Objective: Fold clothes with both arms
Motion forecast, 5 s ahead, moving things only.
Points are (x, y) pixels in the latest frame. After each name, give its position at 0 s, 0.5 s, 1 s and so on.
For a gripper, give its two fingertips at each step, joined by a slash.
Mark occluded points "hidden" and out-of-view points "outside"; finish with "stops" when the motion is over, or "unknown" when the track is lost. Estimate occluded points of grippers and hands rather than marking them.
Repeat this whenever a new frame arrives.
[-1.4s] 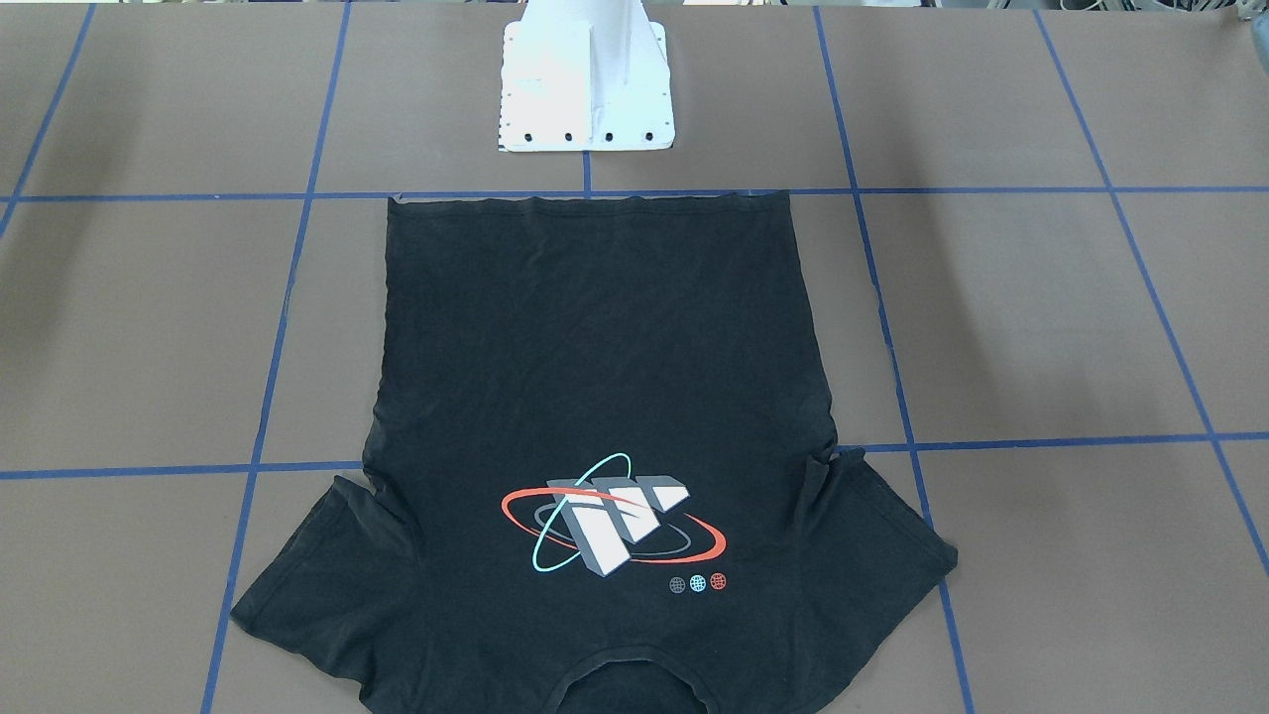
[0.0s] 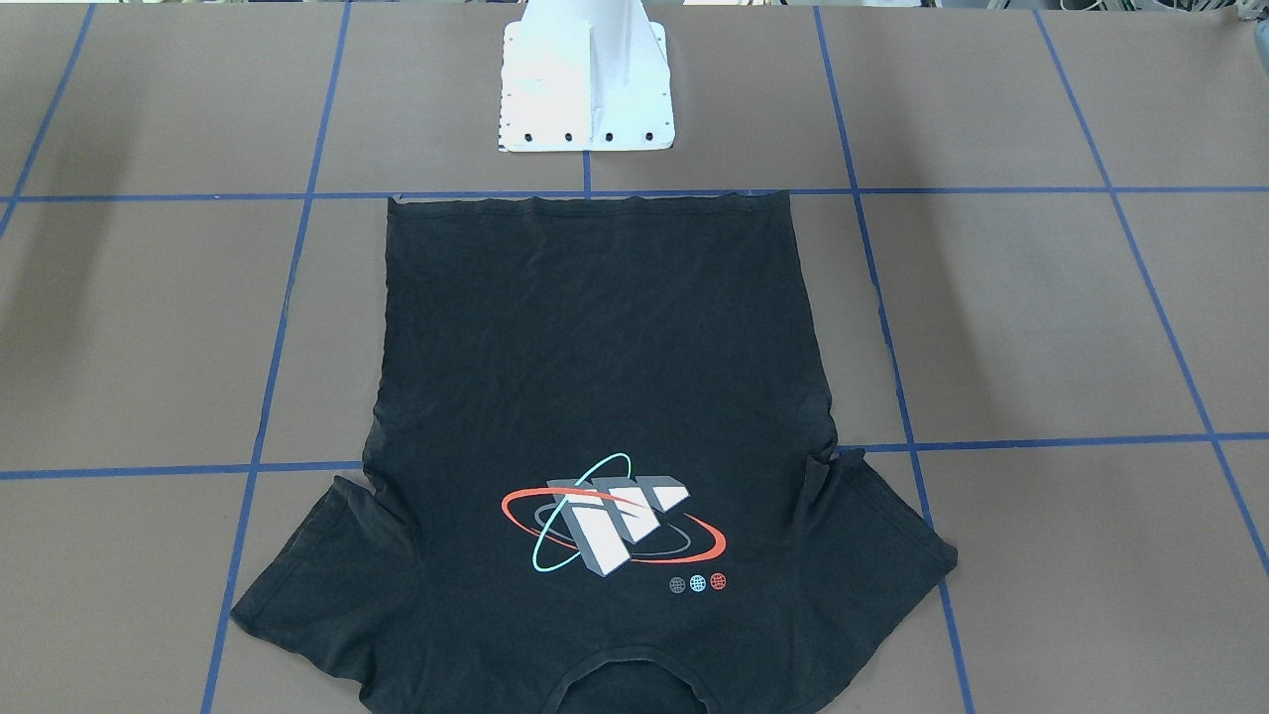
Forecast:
robot's left gripper: outside outside outside outside/(1221, 372) outside/(1189, 372) stops
robot's right gripper: outside outside outside (16, 420)/outside (216, 537)/(131, 553) (276, 565)/(196, 576) (295, 593)/(219, 602) (283, 601)/(225, 607) (263, 606)/(230, 610) (238, 618)/(236, 618) (269, 621)/(268, 622)

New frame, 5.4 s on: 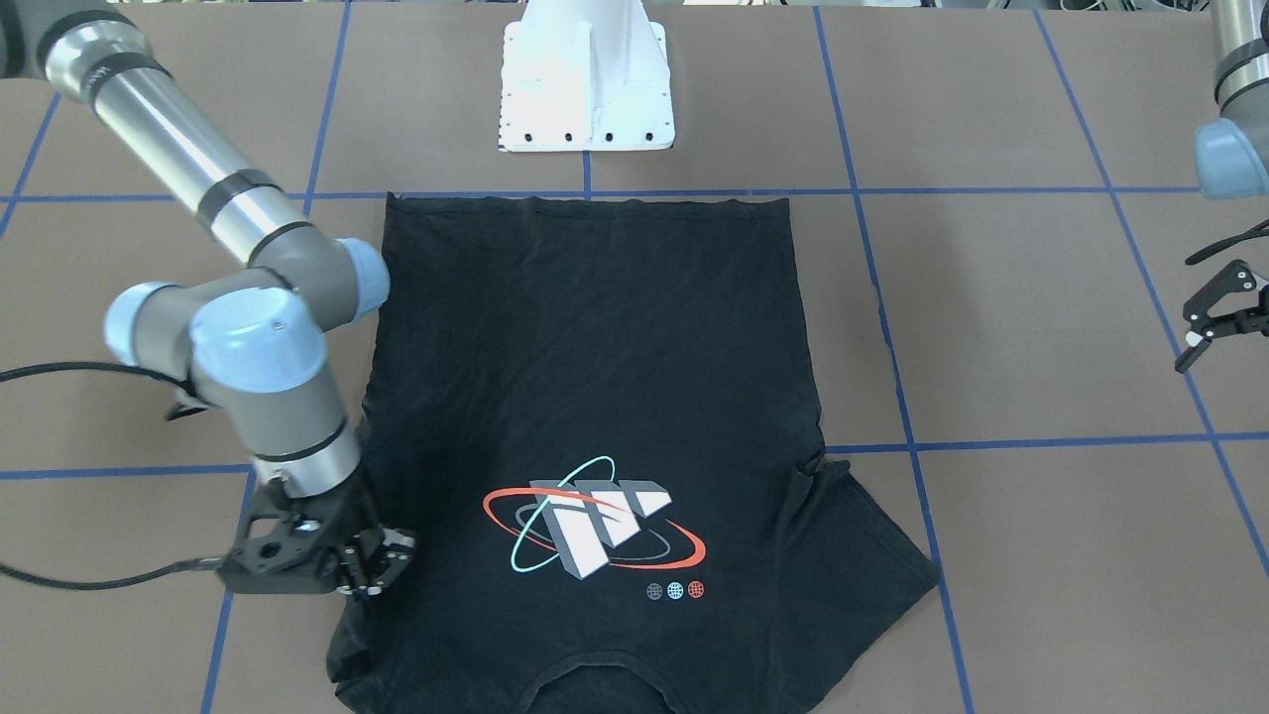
robot's left gripper: outside/(1181, 372) outside/(1180, 373) outside/(1180, 375) outside/(1179, 376) (1224, 476)/(1127, 429) (1094, 554)/(1005, 521) (994, 572)/(920, 556) (968, 581)/(916, 573) (955, 587)/(915, 581) (937, 583)/(924, 581) (917, 577)/(916, 576)
robot's right gripper: (371, 605)/(369, 605) (454, 584)/(452, 584) (476, 592)/(474, 591) (513, 600)/(462, 589) (444, 561)/(355, 558) (263, 467)/(169, 479) (105, 396)/(8, 415) (79, 374)/outside stops

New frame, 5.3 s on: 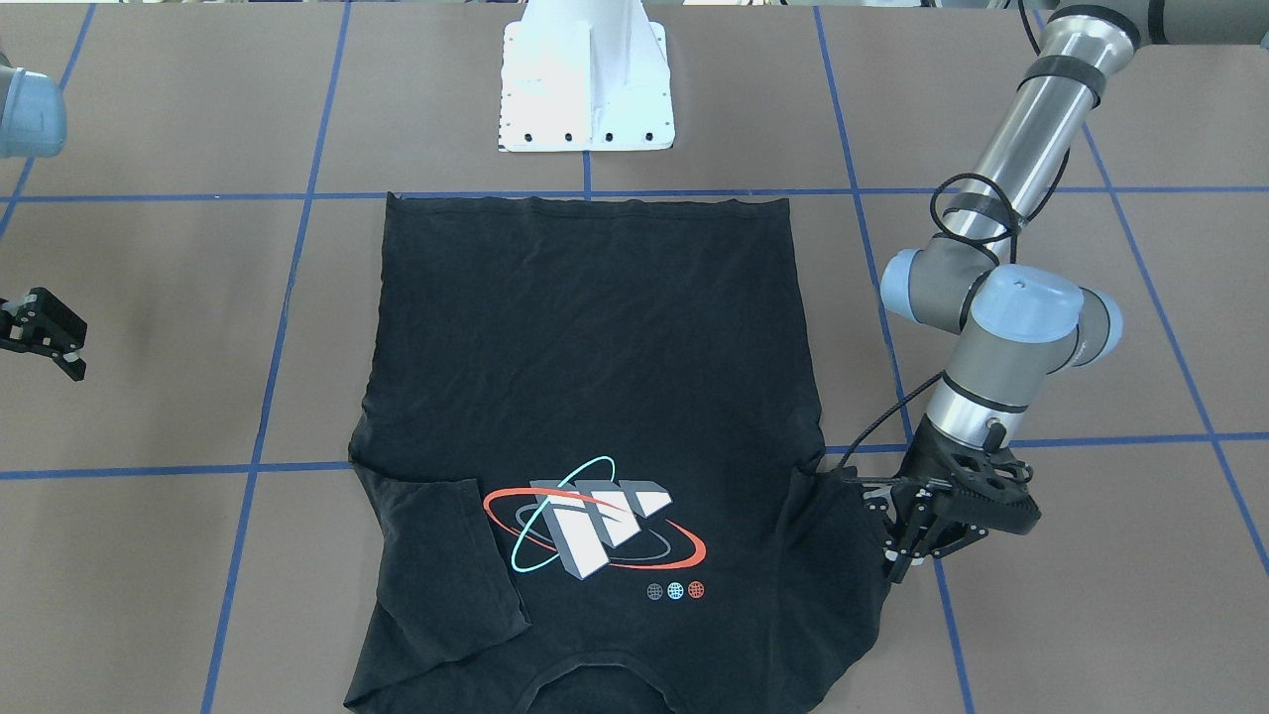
robot's left gripper: (892, 576)/(891, 575) (797, 554)/(796, 554) (690, 550)/(690, 550) (694, 555)/(682, 554) (776, 490)/(704, 470) (798, 371)/(728, 336) (825, 286)/(764, 256) (814, 239)/(757, 218) (803, 216)/(750, 197) (786, 211)/(752, 199) (771, 208)/(768, 208)
robot's right gripper: (80, 376)/outside (80, 376)/outside (81, 376)/outside (83, 377)/outside (127, 362)/(33, 377) (278, 294)/(197, 303) (348, 229)/(279, 238) (341, 214)/(274, 221) stops

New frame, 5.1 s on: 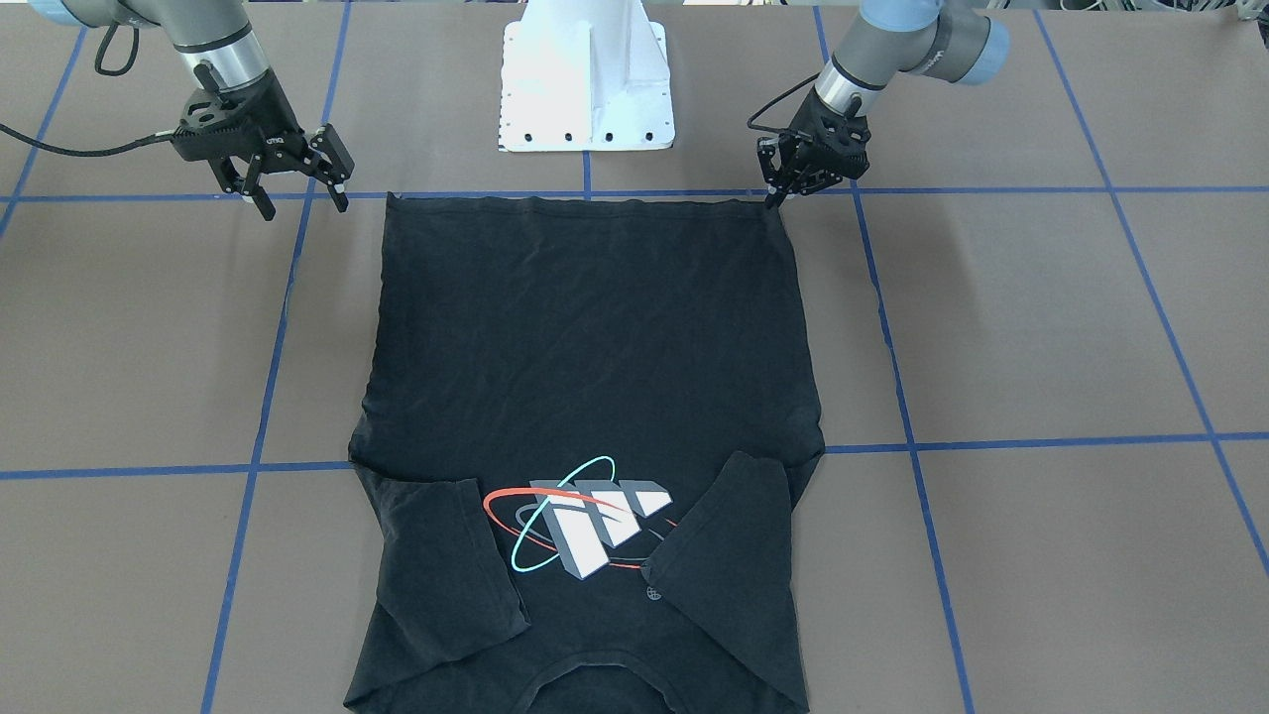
black printed T-shirt: (587, 464) (587, 464) (587, 464) (587, 464) (587, 464) (587, 464) (587, 464) (586, 450) (585, 420) (584, 390) (582, 358)
robot's left gripper: (771, 209)/(769, 208) (771, 209)/(769, 208) (771, 211)/(769, 211) (769, 212)/(767, 212) (768, 212)/(766, 212) (769, 213)/(767, 212) (769, 213)/(768, 213) (766, 198)/(765, 197) (783, 147)/(781, 146) (767, 51)/(765, 49) (761, 19)/(760, 18)
robot's right gripper: (343, 211)/(276, 219) (353, 206)/(288, 212) (379, 196)/(320, 198) (406, 197)/(357, 199) (414, 208)/(374, 209) (408, 203)/(376, 204) (397, 201)/(395, 201) (390, 193)/(388, 193) (366, 155)/(364, 155) (392, 33)/(390, 34) (375, 33)/(373, 33)

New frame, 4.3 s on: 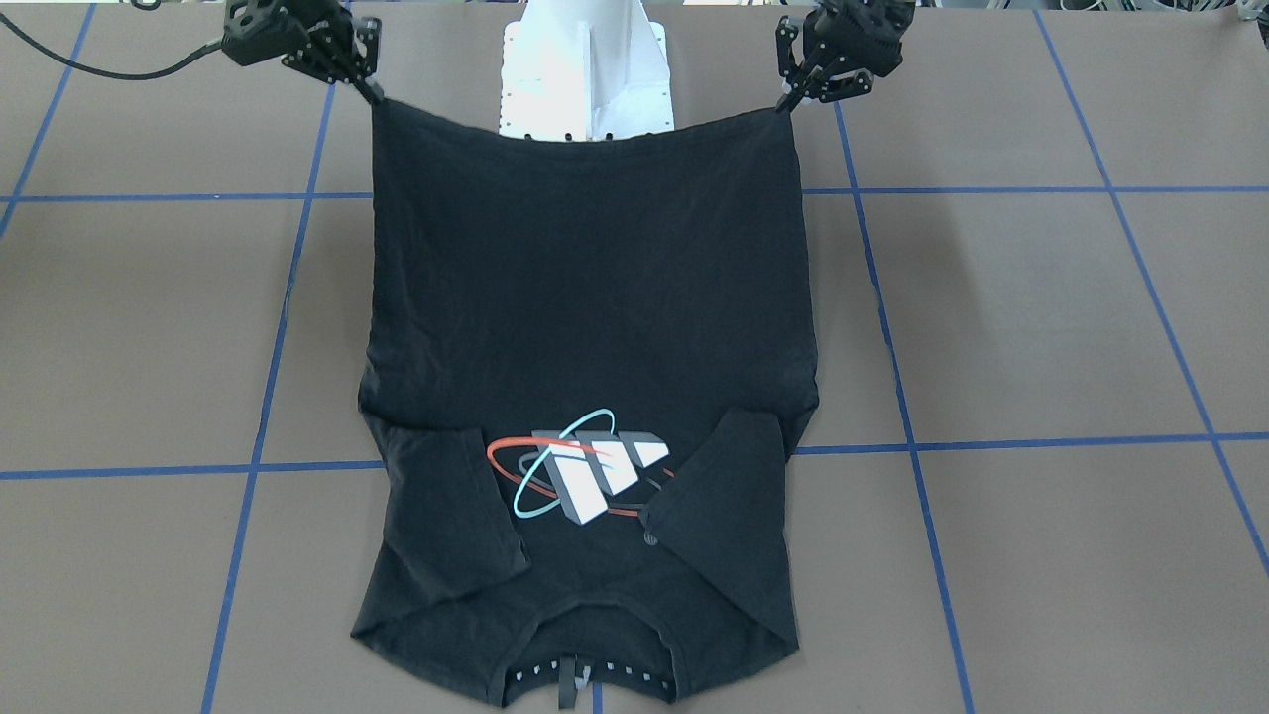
black printed T-shirt: (585, 405) (583, 373) (581, 342) (579, 351) (576, 375) (578, 394) (583, 404) (589, 415) stops
robot's left gripper: (781, 110)/(779, 109) (763, 2)/(762, 0) (759, 100)/(758, 99) (797, 234)/(795, 233) (807, 291)/(804, 291) (805, 375)/(803, 375) (797, 456)/(795, 456) (813, 498)/(811, 498) (828, 511)/(826, 511) (824, 514)/(820, 513) (849, 498)/(782, 478)
robot's right gripper: (381, 96)/(379, 97) (392, 2)/(390, 3) (340, 98)/(338, 98) (308, 219)/(306, 219) (336, 283)/(334, 283) (337, 341)/(334, 340) (340, 403)/(338, 403) (325, 429)/(323, 428) (316, 433)/(313, 432) (322, 439)/(309, 437) (342, 434)/(274, 426)

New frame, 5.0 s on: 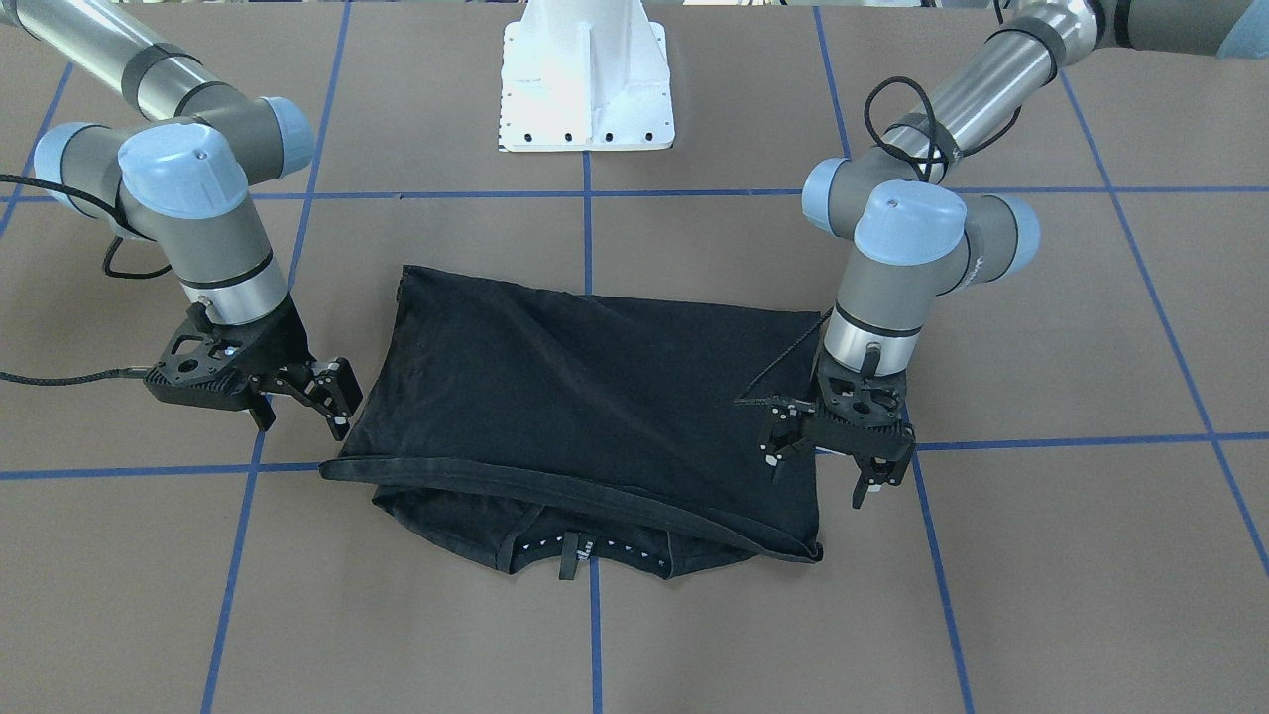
black printed T-shirt: (593, 424) (593, 424) (593, 424) (593, 424) (593, 424) (593, 424) (632, 440) (697, 465) (706, 481) (709, 495) (710, 500)
robot's left gripper: (847, 503)/(784, 485) (857, 411)/(786, 380) (844, 354)/(785, 325) (832, 344)/(775, 318) (815, 342)/(779, 326) (795, 333)/(790, 331) (831, 350)/(829, 349) (939, 477)/(936, 476) (928, 606)/(924, 605) (953, 605)/(897, 581) (969, 567)/(893, 529)
robot's right gripper: (342, 436)/(275, 428) (345, 411)/(269, 407) (350, 405)/(273, 402) (349, 405)/(273, 402) (349, 405)/(273, 402) (350, 405)/(273, 402) (357, 402)/(281, 400) (373, 392)/(298, 392) (383, 384)/(308, 384) (419, 379)/(345, 381) (506, 397)/(438, 390)

